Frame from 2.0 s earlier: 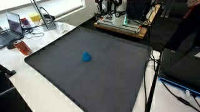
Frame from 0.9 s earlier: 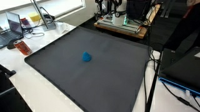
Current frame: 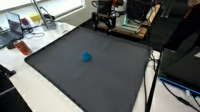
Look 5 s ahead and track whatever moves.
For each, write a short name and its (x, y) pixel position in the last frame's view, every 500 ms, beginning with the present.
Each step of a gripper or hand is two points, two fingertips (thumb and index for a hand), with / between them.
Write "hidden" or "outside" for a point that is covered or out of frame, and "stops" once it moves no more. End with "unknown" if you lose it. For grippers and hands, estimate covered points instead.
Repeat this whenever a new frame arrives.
gripper: (96, 31)/(108, 35) (93, 35)/(102, 41) (93, 38)/(101, 45) (95, 42)/(102, 50) (96, 43)/(103, 54) (96, 44)/(101, 57) (91, 46)/(96, 60) (90, 48)/(95, 61) (87, 48)/(94, 60) (82, 49)/(90, 59) (78, 48)/(86, 55)

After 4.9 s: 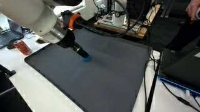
human hand: (192, 20)/(188, 16) (183, 14)/(178, 16) (175, 9)/(170, 14) (170, 5)/(166, 6) (169, 2)/(165, 2) outside outside outside outside outside outside
gripper: (78, 48)/(87, 56) (74, 46)/(81, 52) (70, 45)/(75, 50) (64, 43)/(69, 45) (62, 44)/(66, 43) (61, 47)/(65, 48) (61, 43)/(65, 43) (64, 39)/(68, 38) (72, 38)/(77, 35) (80, 35)/(86, 33) (82, 31)/(89, 31)

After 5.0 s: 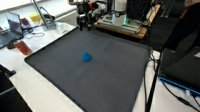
gripper: (82, 31)/(89, 31) (83, 29)/(91, 31) (86, 31)/(93, 34) (87, 32)/(94, 35) (88, 34)/(96, 38) (87, 35)/(95, 39) (86, 36)/(94, 40) (85, 38)/(93, 42) (81, 38)/(90, 41) (74, 33)/(82, 38) (77, 35)/(87, 41)

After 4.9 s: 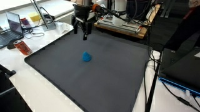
blue crumpled cloth: (87, 57) (87, 57) (87, 57) (87, 57) (87, 57) (87, 57) (86, 57) (86, 57) (82, 46) (81, 32) (83, 16)
gripper: (76, 34)/(85, 40) (81, 37)/(91, 42) (83, 40)/(93, 45) (84, 43)/(93, 48) (84, 47)/(93, 52) (83, 51)/(91, 56) (83, 55)/(89, 59) (84, 56)/(87, 58) (81, 49)/(82, 50) (80, 29)/(81, 29) (81, 12)/(82, 12)

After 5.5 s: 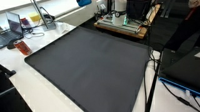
blue crumpled cloth: (84, 1) hidden hidden (77, 57) stops
gripper: outside outside outside outside outside (58, 21)/(67, 28) (65, 33)/(72, 44) (71, 39)/(76, 52) (76, 44)/(76, 58) (81, 44)/(78, 59) (84, 48)/(79, 61)

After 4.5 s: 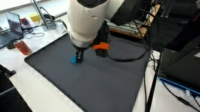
gripper: (81, 44)/(78, 59) (84, 47)/(79, 61) (86, 51)/(81, 64) (84, 52)/(78, 66) (73, 44)/(69, 58) (61, 33)/(59, 47) (51, 26)/(50, 39) (52, 19)/(53, 29) (52, 19)/(52, 25) (50, 22)/(50, 24) (45, 29)/(47, 29)

